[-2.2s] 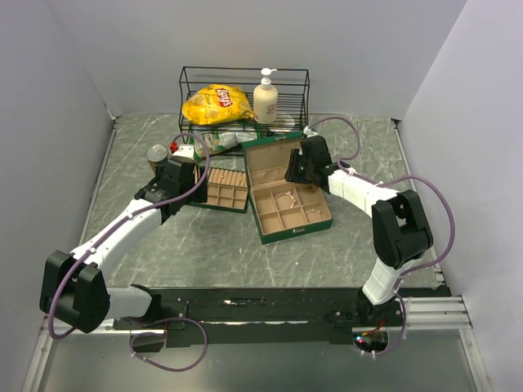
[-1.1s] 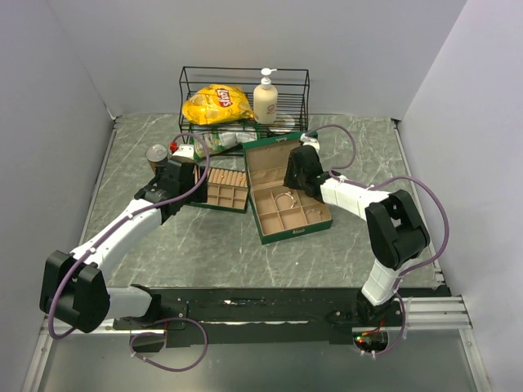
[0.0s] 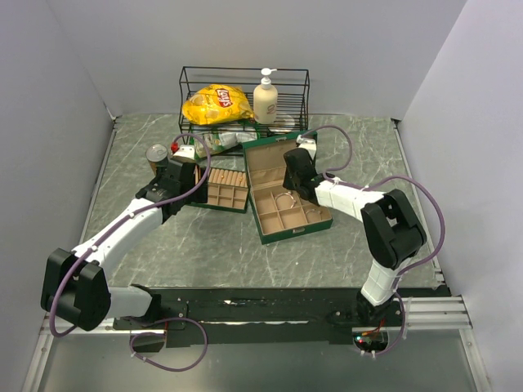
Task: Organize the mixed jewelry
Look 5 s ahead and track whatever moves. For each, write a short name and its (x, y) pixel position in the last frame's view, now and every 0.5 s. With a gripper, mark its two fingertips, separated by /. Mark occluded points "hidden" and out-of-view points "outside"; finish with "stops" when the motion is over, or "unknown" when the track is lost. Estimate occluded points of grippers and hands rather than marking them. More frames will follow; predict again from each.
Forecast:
robot's right gripper: (287, 180)/(290, 180) (289, 180)/(289, 180) (289, 172)/(289, 172) (287, 173)/(292, 173) (286, 182)/(291, 182) (284, 182)/(290, 183) (285, 182)/(289, 182) (288, 181)/(288, 181) (289, 171)/(289, 171) (296, 153)/(296, 153) (298, 142)/(298, 142)

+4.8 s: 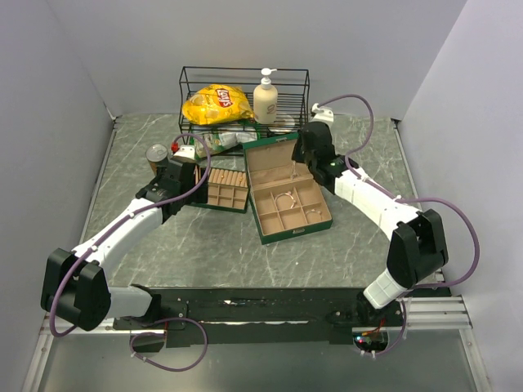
robot's right gripper: (298, 147)/(298, 147) (298, 136)/(298, 136) (293, 137)/(293, 137) (293, 139)/(293, 139) (296, 149)/(296, 149) (296, 140)/(296, 140) (298, 141)/(298, 141) (297, 140)/(297, 140) (298, 139)/(298, 139) (299, 143)/(299, 143) (300, 154)/(307, 154)

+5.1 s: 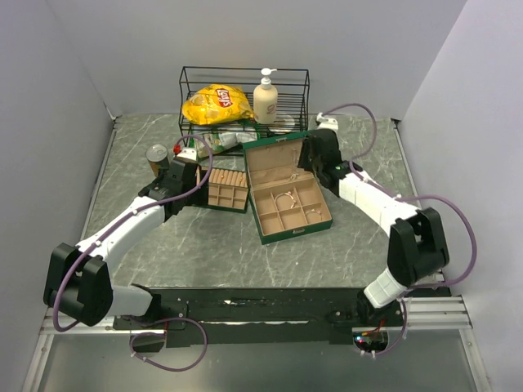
green jewelry box: (285, 187) (285, 187) (285, 187) (287, 181) (282, 197) (279, 204) stops
thin silver necklace: (294, 166) (294, 166) (294, 166) (300, 164) (292, 177) (288, 183) (288, 183) (288, 183) (288, 183) hidden hidden
robot's left gripper: (174, 195)/(201, 196) (175, 194)/(203, 196) (175, 194)/(203, 195) (176, 193)/(204, 195) (175, 192)/(204, 193) (177, 184)/(206, 186) (186, 184)/(214, 188) (181, 183)/(209, 186) stops
robot's right gripper: (301, 157)/(310, 158) (320, 178)/(330, 180) (319, 201)/(327, 203) (322, 210)/(322, 210) (318, 221)/(318, 221) (317, 222)/(317, 222) (317, 216)/(328, 214) (295, 204)/(304, 208) (275, 183)/(281, 189) (279, 178)/(284, 184) (280, 180)/(282, 184)

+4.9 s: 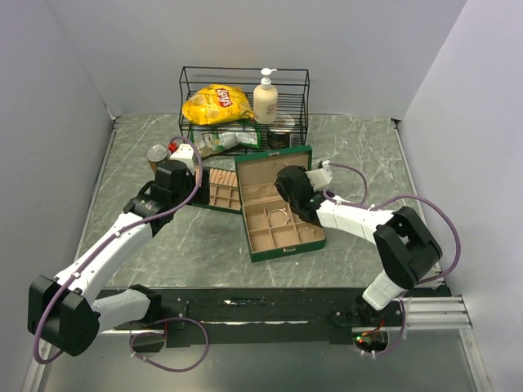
robot's left gripper: (179, 187)/(208, 189) (181, 187)/(209, 190) (207, 186)/(231, 196) (249, 199)/(267, 217) (266, 187)/(281, 210) (271, 183)/(283, 208) (270, 185)/(281, 210) (270, 185)/(281, 209) (271, 186)/(280, 208) (270, 189)/(278, 207) (270, 190)/(276, 202)
robot's right gripper: (280, 179)/(282, 183) (281, 182)/(281, 182) (281, 183)/(281, 183) (281, 187)/(281, 187) (282, 188)/(282, 188) (282, 189)/(282, 189) (282, 189)/(282, 189) (282, 190)/(282, 190) (284, 189)/(284, 189) (290, 185)/(294, 188) (295, 195)/(302, 198)

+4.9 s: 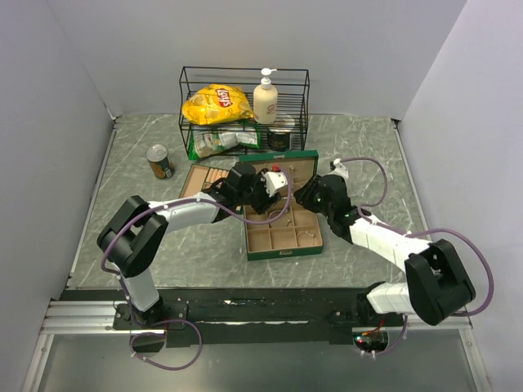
robot's left gripper: (270, 190)/(277, 203) (270, 190)/(276, 201) (270, 190)/(275, 200) (271, 190)/(276, 200) (271, 191)/(276, 200) (271, 193)/(275, 201) (271, 193)/(275, 201) (271, 194)/(275, 201) (271, 194)/(275, 201) (275, 187)/(282, 200) (274, 178)/(284, 197)
robot's right gripper: (295, 193)/(302, 195) (291, 190)/(299, 192) (289, 190)/(297, 191) (292, 191)/(292, 191) (289, 182)/(289, 182) (284, 173)/(284, 173) (288, 179)/(288, 179) (290, 181)/(298, 183) (294, 177)/(304, 179) (308, 183)/(318, 187) (309, 190)/(320, 193)

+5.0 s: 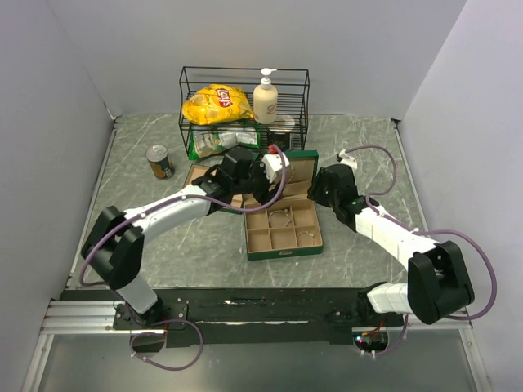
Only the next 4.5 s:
green jewelry box: (281, 205) (281, 205) (292, 198) (301, 193) stops
thin silver necklace: (292, 176) (292, 176) (305, 171) (316, 168) stops
robot's left gripper: (274, 178)/(284, 197) (245, 171)/(263, 190) (200, 174)/(224, 185) (171, 173)/(198, 176) (158, 174)/(187, 174) (158, 174)/(186, 174) (158, 176)/(187, 175) (159, 176)/(187, 175) (159, 177)/(187, 176) (154, 175)/(183, 174)
robot's right gripper: (309, 190)/(320, 193) (315, 206)/(316, 207) (332, 203)/(332, 203) (297, 187)/(308, 189) (236, 191)/(246, 192) (235, 195)/(244, 196) (240, 196)/(248, 197) (242, 196)/(248, 197) (245, 197)/(245, 197) (248, 201)/(248, 201)

